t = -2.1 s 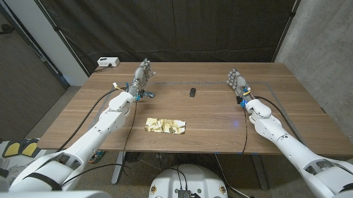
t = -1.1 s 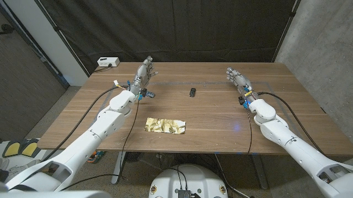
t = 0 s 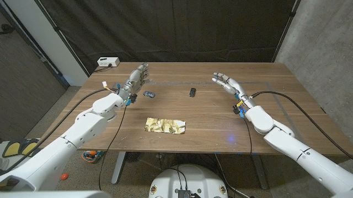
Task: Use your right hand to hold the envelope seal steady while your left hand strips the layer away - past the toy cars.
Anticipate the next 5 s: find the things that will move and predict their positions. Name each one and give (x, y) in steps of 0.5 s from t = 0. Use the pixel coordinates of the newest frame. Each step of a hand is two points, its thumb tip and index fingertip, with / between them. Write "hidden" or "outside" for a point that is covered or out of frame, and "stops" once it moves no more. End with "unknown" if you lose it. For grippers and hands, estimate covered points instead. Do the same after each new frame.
left robot hand: (151, 80)/(145, 63) (145, 83)/(143, 67) (139, 84)/(140, 69) (135, 84)/(137, 71) (126, 89)/(131, 78) (123, 87)/(128, 84) (120, 88)/(124, 86) (119, 88)/(123, 86) (120, 86)/(124, 84) (121, 85)/(125, 83) (123, 84)/(127, 82)
right robot hand: (212, 79)/(214, 73) (207, 85)/(210, 78) (204, 91)/(207, 81) (199, 97)/(202, 86) (194, 103)/(198, 91) (189, 109)/(192, 96) (185, 113)/(188, 101) (184, 115)/(188, 104) (183, 118)/(187, 109) (182, 122)/(186, 113) (182, 125)/(186, 116)

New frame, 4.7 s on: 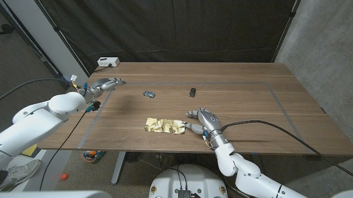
left robot hand: (122, 85)/(126, 83) (123, 84)/(127, 81) (123, 84)/(127, 82) (123, 84)/(127, 82) (122, 82)/(127, 80) (121, 81)/(125, 79) (120, 81)/(124, 78) (120, 81)/(124, 78) (118, 85)/(126, 77) (120, 85)/(127, 76) (122, 83)/(129, 74)
right robot hand: (182, 124)/(186, 114) (181, 127)/(186, 117) (180, 127)/(183, 118) (178, 127)/(181, 119) (179, 125)/(180, 120) (181, 124)/(181, 120) (184, 123)/(184, 117) (186, 124)/(188, 114) (186, 121)/(190, 112) (185, 125)/(188, 115) (186, 129)/(189, 119)

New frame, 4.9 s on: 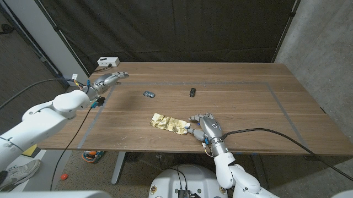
gold foil envelope seal strip: (169, 124) (170, 124) (171, 123) (187, 136) (187, 137) (187, 137) (187, 137) (187, 137) (187, 137) (188, 137) (190, 136)
right robot hand: (185, 129)/(189, 119) (186, 129)/(189, 120) (189, 126)/(190, 120) (191, 122)/(188, 120) (192, 119)/(188, 118) (196, 113)/(194, 110) (191, 114)/(195, 108) (189, 118)/(189, 110) (190, 122)/(188, 113) (189, 125)/(188, 116) (191, 124)/(188, 118)

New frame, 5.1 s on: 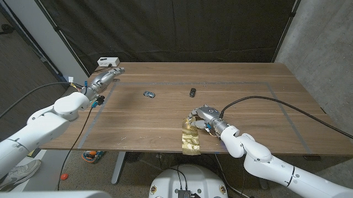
gold foil envelope seal strip: (191, 136) (203, 133) (201, 131) (200, 112) (195, 107) (190, 101) (185, 96) (184, 91) (182, 89) (182, 86) (183, 81)
left robot hand: (120, 80)/(125, 70) (120, 80)/(125, 70) (122, 80)/(127, 70) (128, 78)/(133, 68) (142, 73)/(147, 64) (157, 68)/(160, 59) (165, 69)/(168, 58) (168, 75)/(169, 63) (171, 77)/(172, 69) (174, 77)/(173, 71) (176, 77)/(173, 72)
right robot hand: (191, 124)/(188, 118) (191, 123)/(190, 119) (192, 119)/(192, 115) (202, 98)/(200, 96) (196, 93)/(194, 90) (190, 87)/(189, 84) (186, 83)/(184, 79) (184, 77)/(183, 74) (183, 74)/(182, 72) (182, 73)/(181, 71) (181, 72)/(181, 69)

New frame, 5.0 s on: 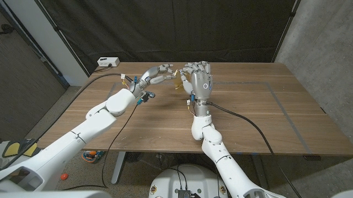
gold foil envelope seal strip: (183, 81) (181, 83) (179, 84) (174, 83) (172, 80) (174, 80) (177, 82) (179, 82) (182, 81) (187, 79) (190, 76)
left robot hand: (176, 77)/(173, 72) (178, 77)/(180, 67) (177, 78)/(179, 64) (178, 74)/(176, 64) (173, 71)/(173, 63) (174, 71)/(174, 64) (179, 71)/(180, 64) (182, 71)/(183, 65) (184, 70)/(184, 61) (182, 67)/(183, 55) (181, 68)/(181, 54)
right robot hand: (181, 72)/(181, 69) (181, 71)/(181, 69) (181, 71)/(181, 69) (180, 71)/(180, 68) (178, 67)/(182, 58) (179, 67)/(184, 58) (180, 72)/(182, 65) (183, 72)/(184, 65) (187, 70)/(187, 63) (192, 66)/(192, 62) (198, 62)/(197, 59)

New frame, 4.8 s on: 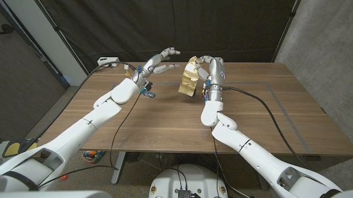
gold foil envelope seal strip: (190, 77) (191, 74) (191, 71) (190, 69) (190, 67) (189, 66) (188, 65) (187, 64) (186, 63) (186, 62) (188, 60)
left robot hand: (180, 66)/(180, 53) (182, 71)/(183, 55) (182, 74)/(183, 59) (182, 74)/(183, 62) (183, 73)/(184, 63) (183, 72)/(184, 64) (183, 71)/(184, 63) (184, 71)/(183, 61) (183, 71)/(182, 58) (182, 71)/(180, 55) (177, 66)/(175, 55)
right robot hand: (197, 64)/(196, 60) (199, 60)/(198, 57) (197, 56)/(198, 53) (194, 54)/(196, 51) (191, 53)/(192, 49) (188, 51)/(190, 48) (186, 50)/(188, 47) (184, 49)/(186, 46) (183, 48)/(185, 45) (183, 47)/(186, 44) (189, 46)/(191, 43)

